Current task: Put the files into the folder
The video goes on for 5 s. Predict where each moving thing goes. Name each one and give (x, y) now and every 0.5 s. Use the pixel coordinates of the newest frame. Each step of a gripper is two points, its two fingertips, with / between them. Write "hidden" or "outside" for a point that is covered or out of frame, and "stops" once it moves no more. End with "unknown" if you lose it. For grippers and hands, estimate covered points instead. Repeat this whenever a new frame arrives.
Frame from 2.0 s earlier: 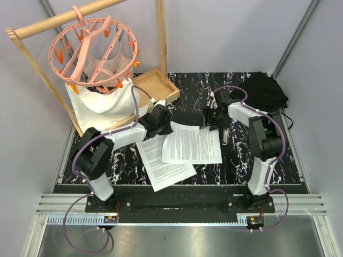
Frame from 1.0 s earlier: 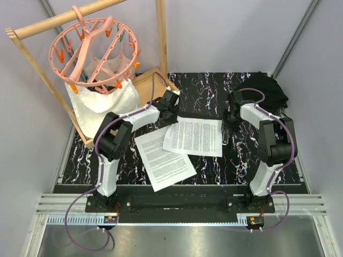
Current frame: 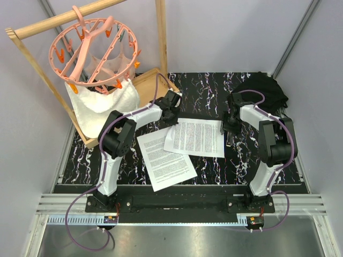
robot's right gripper: (223, 134)/(232, 136) (228, 135)/(234, 136) (229, 137)/(236, 138) (229, 137)/(235, 138) (231, 136)/(231, 136) (227, 134)/(227, 134) (226, 134)/(226, 134) (226, 133)/(226, 133) (226, 134)/(226, 134) (222, 131)/(227, 133) (225, 130)/(232, 131)

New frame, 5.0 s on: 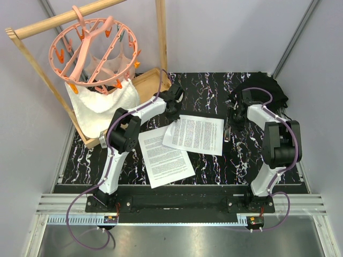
robot's left gripper: (175, 121)/(176, 121) (176, 121)/(176, 121) (176, 121)/(176, 121) (176, 121)/(176, 121) (176, 121)/(177, 121) (177, 121)/(178, 121) (176, 121)/(178, 121) (173, 120)/(182, 121) (167, 113)/(183, 115) (169, 118)/(183, 120) (177, 126)/(187, 127)
robot's right gripper: (225, 130)/(232, 131) (226, 132)/(230, 133) (228, 132)/(228, 132) (227, 131)/(227, 131) (224, 130)/(224, 130) (224, 130)/(224, 130) (224, 130)/(224, 130) (222, 129)/(227, 131) (219, 125)/(231, 128) (202, 128)/(212, 130) (204, 134)/(213, 135)

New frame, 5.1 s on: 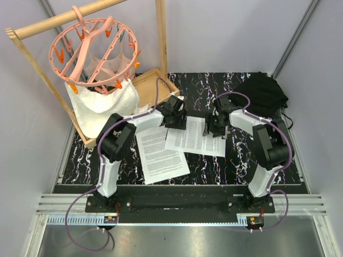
printed paper sheet: (162, 153) (160, 160) (160, 160) (160, 160) (160, 160) (160, 160) (160, 160) (160, 160) (160, 160) (160, 159) (154, 141)
robot's left gripper: (175, 127)/(185, 128) (177, 119)/(190, 121) (181, 128)/(191, 129) (180, 128)/(191, 130) (180, 129)/(192, 131) (155, 131)/(171, 133) (136, 173)/(151, 165) (141, 183)/(153, 172) (142, 191)/(151, 183) (148, 186)/(150, 185) (144, 165)/(144, 165)
robot's right gripper: (204, 135)/(213, 136) (213, 123)/(225, 124) (215, 129)/(224, 129) (217, 130)/(223, 130) (218, 130)/(223, 130) (215, 128)/(228, 127) (170, 162)/(182, 159) (165, 168)/(177, 165) (164, 168)/(176, 164) (163, 167)/(175, 163) (166, 153)/(180, 149)

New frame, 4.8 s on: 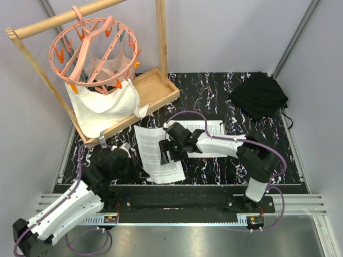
printed paper sheet: (159, 154) (147, 122) (146, 135) (157, 152) (155, 135) (175, 116) (192, 121) (196, 124) (198, 124) (198, 124) (199, 130)
robot's left gripper: (149, 175)/(149, 175) (139, 152)/(139, 152) (142, 158)/(142, 158) (147, 159)/(147, 159) (168, 136)/(168, 136) (184, 109)/(184, 109) (198, 141)/(198, 141) (192, 144)/(208, 144) (155, 132)/(172, 131) (152, 133)/(168, 133) (151, 133)/(166, 133)
robot's right gripper: (162, 163)/(174, 160) (164, 129)/(174, 118) (173, 118)/(180, 100) (170, 118)/(177, 103) (192, 116)/(206, 115) (210, 111)/(226, 115) (217, 126)/(233, 133) (211, 120)/(226, 126) (191, 85)/(205, 88) (186, 92)/(196, 95) (180, 102)/(190, 106)

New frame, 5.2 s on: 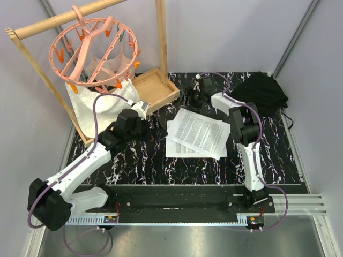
printed paper sheet: (199, 133) (199, 138) (199, 138) (199, 138) (197, 138) (195, 138) (191, 138) stops
robot's left gripper: (151, 134)/(167, 133) (156, 139)/(171, 138) (163, 142)/(173, 141) (166, 145)/(171, 144) (166, 148)/(167, 148) (168, 147)/(168, 147) (163, 154)/(168, 152) (159, 155)/(170, 153) (162, 147)/(174, 145) (188, 137)/(198, 136) (187, 138)/(198, 136)
robot's right gripper: (178, 106)/(187, 109) (185, 111)/(199, 113) (226, 127)/(237, 133) (223, 125)/(229, 129) (224, 125)/(225, 125) (220, 120)/(220, 120) (213, 121)/(213, 121) (213, 120)/(213, 120) (213, 116)/(219, 119) (220, 121)/(232, 123) (219, 129)/(226, 130)

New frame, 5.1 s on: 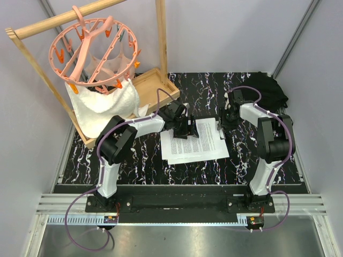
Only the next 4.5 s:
robot's right gripper: (218, 129)/(226, 130) (220, 131)/(224, 131) (218, 131)/(225, 131) (220, 131)/(224, 131) (219, 130)/(222, 131) (220, 129)/(223, 130) (221, 129)/(223, 130) (222, 129)/(226, 130) (214, 130)/(216, 131) (215, 128)/(218, 129)

